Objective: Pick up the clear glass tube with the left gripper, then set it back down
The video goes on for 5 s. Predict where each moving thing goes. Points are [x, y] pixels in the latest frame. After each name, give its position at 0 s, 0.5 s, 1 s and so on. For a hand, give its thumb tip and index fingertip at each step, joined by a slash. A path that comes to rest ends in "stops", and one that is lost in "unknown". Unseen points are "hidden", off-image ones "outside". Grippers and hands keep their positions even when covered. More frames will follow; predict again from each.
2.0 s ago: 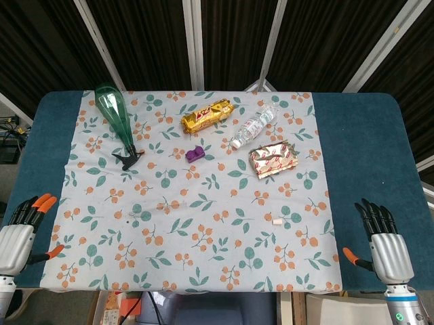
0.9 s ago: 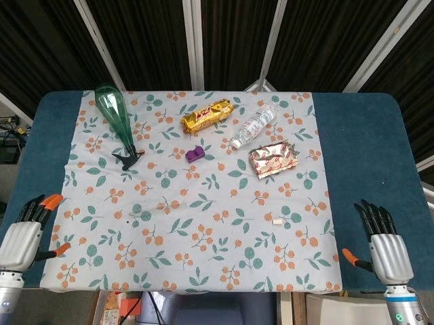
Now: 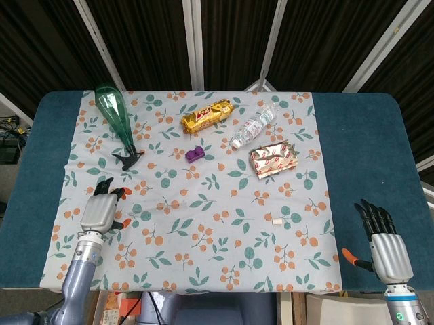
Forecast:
clear glass tube: [158, 209] [158, 209] [158, 209] [158, 209] [158, 209] [159, 209] [168, 203] [171, 199] [166, 196] [173, 187] [180, 180]
left robot hand: [130, 219]/[131, 193] [147, 217]/[148, 197] [153, 218]/[153, 204] [156, 216]/[155, 205] [157, 215]/[156, 205] [157, 215]/[157, 208] [163, 207]/[164, 200] [166, 203]/[166, 194] [162, 200]/[162, 192] [169, 191]/[169, 183] [177, 184]/[177, 176]
right robot hand: [342, 249]/[355, 204] [342, 249]/[354, 203] [342, 249]/[354, 203] [342, 249]/[355, 203] [342, 249]/[355, 203] [342, 249]/[355, 203] [342, 249]/[355, 203] [340, 250]/[353, 204] [337, 248]/[347, 203] [312, 232]/[315, 188] [290, 230]/[288, 205]

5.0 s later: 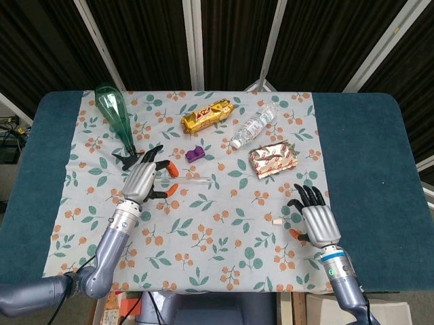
clear glass tube: [180, 180] [176, 177] [177, 178] [176, 177] [175, 176] [174, 176] [174, 176] [181, 179] [192, 181] [204, 179] [208, 180]
small white stopper: [277, 221] [277, 221] [277, 221] [277, 221] [277, 220] [277, 220] [276, 218] [280, 200] [283, 173] [275, 159] [260, 165]
left robot hand: [177, 184]/[177, 176] [173, 181]/[173, 174] [174, 182]/[174, 175] [172, 181]/[172, 174] [171, 180]/[171, 172] [170, 179]/[170, 171] [170, 180]/[170, 172] [178, 184]/[178, 176] [192, 187]/[191, 179] [202, 184]/[201, 177] [205, 186]/[203, 179]
right robot hand: [290, 230]/[288, 205] [284, 232]/[279, 211] [282, 230]/[280, 215] [282, 227]/[282, 217] [280, 224]/[280, 216] [280, 223]/[279, 214] [279, 221]/[278, 214] [282, 203]/[282, 196] [285, 176]/[285, 168] [277, 162]/[275, 153] [263, 168]/[259, 159]

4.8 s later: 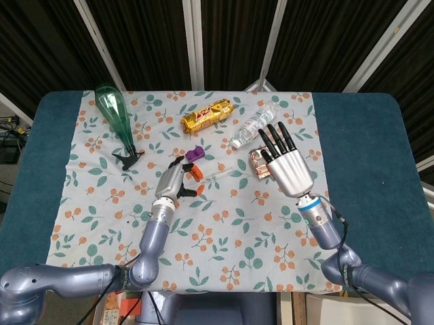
clear glass tube: [206, 179] [210, 181] [209, 182] [209, 183] [210, 183] [211, 184] [213, 184] [214, 184] [212, 184] [209, 193] [200, 202]
small white stopper: [264, 162] [253, 169] [245, 169] [240, 171] [239, 172] [238, 174] [238, 175] [241, 176] [240, 180] [239, 192] [229, 204]
left robot hand: [203, 185]/[202, 178] [206, 187]/[205, 180] [205, 188]/[203, 181] [206, 189]/[204, 182] [207, 189]/[205, 182] [208, 190]/[207, 183] [210, 190]/[208, 183] [211, 189]/[209, 182] [208, 188]/[207, 181] [206, 196]/[205, 189] [197, 205]/[197, 198]
right robot hand: [267, 166]/[264, 156] [256, 172]/[253, 163] [248, 172]/[244, 163] [243, 174]/[239, 164] [242, 175]/[238, 166] [242, 177]/[237, 167] [241, 178]/[236, 168] [243, 179]/[234, 164] [250, 179]/[236, 155] [267, 176]/[251, 146] [277, 173]/[263, 142]

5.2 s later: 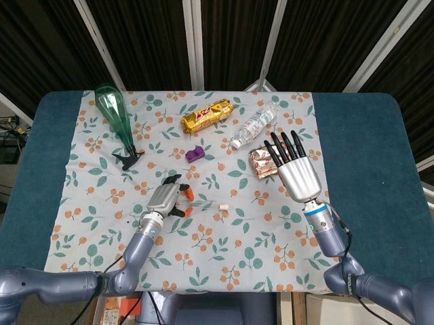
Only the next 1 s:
left robot hand: [191, 208]/[193, 200] [183, 205]/[183, 190] [157, 200]/[153, 158]
right robot hand: [279, 172]/[264, 141] [280, 171]/[269, 140] [298, 192]/[306, 149]

